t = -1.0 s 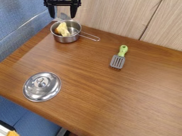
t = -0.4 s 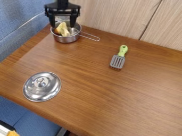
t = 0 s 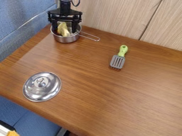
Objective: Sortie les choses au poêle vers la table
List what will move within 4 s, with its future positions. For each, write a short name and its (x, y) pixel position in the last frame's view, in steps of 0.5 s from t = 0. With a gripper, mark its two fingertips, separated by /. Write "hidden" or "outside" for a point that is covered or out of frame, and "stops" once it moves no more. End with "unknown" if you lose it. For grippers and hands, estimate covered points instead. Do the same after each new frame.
yellow plush toy: (63, 30) (64, 29) (64, 29) (64, 16) (82, 34) (116, 59) (134, 70) (133, 70) (133, 69)
black robot gripper: (55, 32)/(74, 33) (60, 33)/(69, 33) (62, 31)/(68, 31) (61, 17)/(68, 17) (78, 34)/(86, 34) (112, 59)/(120, 60) (130, 72)/(138, 74) (124, 69)/(139, 73) (121, 60)/(143, 65)

